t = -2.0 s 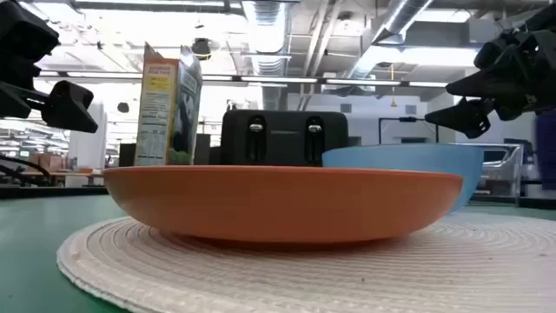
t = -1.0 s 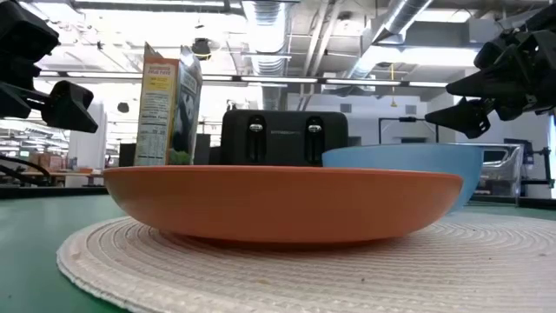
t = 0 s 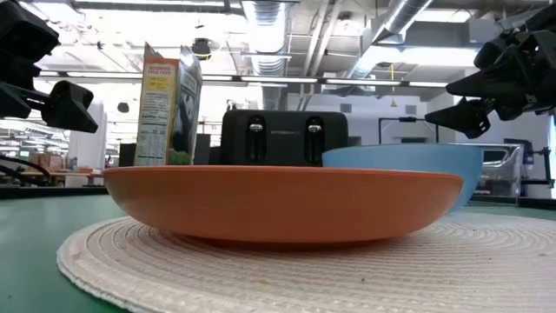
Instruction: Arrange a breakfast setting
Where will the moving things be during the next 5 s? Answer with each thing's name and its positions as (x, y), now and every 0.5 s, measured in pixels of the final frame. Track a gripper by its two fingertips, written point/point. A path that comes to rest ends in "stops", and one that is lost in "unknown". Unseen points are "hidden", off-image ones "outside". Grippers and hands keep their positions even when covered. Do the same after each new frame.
robot's left gripper: (94, 128)/(29, 113) (93, 129)/(32, 108) (93, 131)/(35, 107) (100, 132)/(58, 106) (99, 131)/(57, 100) (104, 127)/(80, 81) (111, 136)/(106, 89) (130, 124)/(137, 87) (146, 120)/(168, 93) (133, 124)/(173, 113) (133, 134)/(174, 133)

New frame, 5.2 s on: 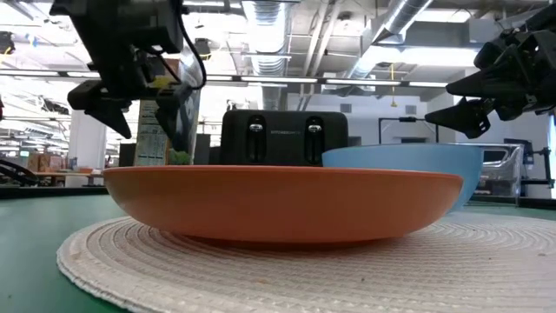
robot's left gripper: (134, 138)/(175, 139) (135, 141)/(177, 146) (136, 152)/(177, 151) (137, 166)/(176, 162) (145, 163)/(182, 167) (155, 167)/(179, 169) (159, 168)/(178, 169) (167, 170)/(185, 171) (161, 167)/(179, 170) (145, 149)/(161, 151) (139, 146)/(155, 147)

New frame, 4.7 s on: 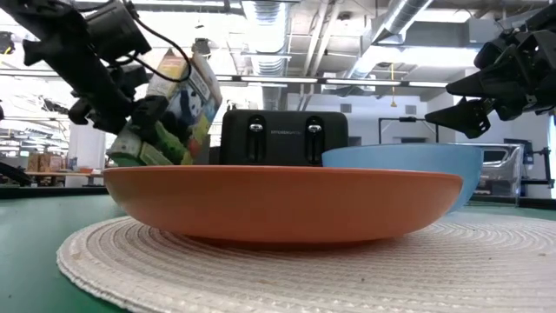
panda cereal box: (169, 117) (168, 117) (167, 117) (166, 116) (174, 118) (176, 118) (180, 118) (176, 96) (172, 73) (173, 42) (179, 0)
robot's left gripper: (141, 139)/(157, 140) (139, 153)/(156, 153) (148, 156)/(167, 153) (143, 158)/(170, 153) (157, 164)/(184, 160) (162, 161)/(181, 158) (165, 159)/(181, 157) (166, 148)/(181, 146) (151, 128)/(165, 125) (155, 71)/(167, 67) (161, 18)/(166, 6)

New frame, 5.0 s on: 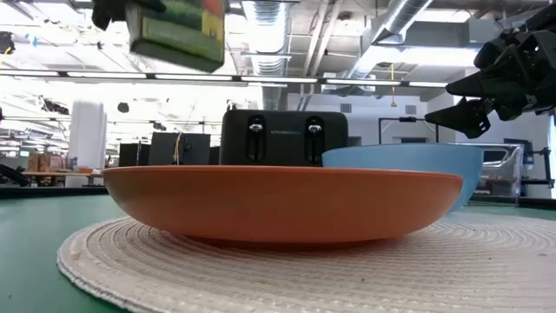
panda cereal box: (179, 0) (202, 0) (217, 0) (235, 0) (255, 12) (265, 30) (276, 47) (282, 55) (286, 58) stops
robot's left gripper: (161, 18)/(166, 6) outside outside outside (206, 23)/(195, 14) (197, 63)/(186, 59) (218, 45)/(208, 41) (226, 56)/(217, 57) (231, 53)/(220, 56) (235, 50)/(222, 56) (241, 44)/(226, 53)

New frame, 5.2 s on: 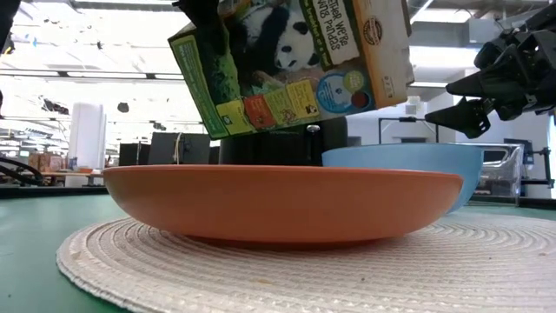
panda cereal box: (289, 55) (289, 54) (288, 54) (289, 53) (292, 71) (296, 80) (295, 68) (291, 51) (290, 43) (292, 21) (295, 0)
robot's left gripper: (241, 46)/(225, 54) (238, 46)/(225, 53) (237, 44)/(223, 51) (238, 46)/(225, 53) (243, 60)/(228, 68) (246, 67)/(232, 76) (244, 68)/(231, 76) (237, 39)/(225, 47) (237, 42)/(225, 49) (242, 8)/(230, 14) outside

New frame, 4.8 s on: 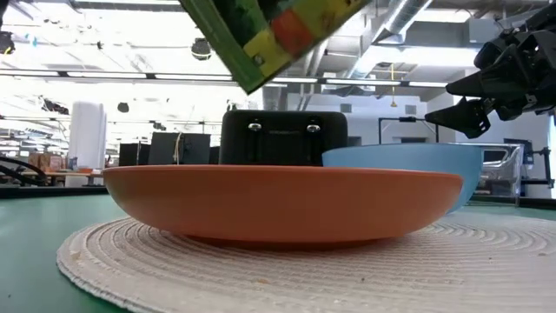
panda cereal box: (294, 0) (297, 0) (298, 0) (301, 8) (302, 12) (302, 10) (301, 9) (303, 11) (304, 9) (304, 9) (301, 19)
robot's left gripper: outside outside outside outside/(244, 4) outside/(243, 10) outside/(242, 5) outside/(242, 2) outside/(241, 4) outside outside outside/(241, 4)

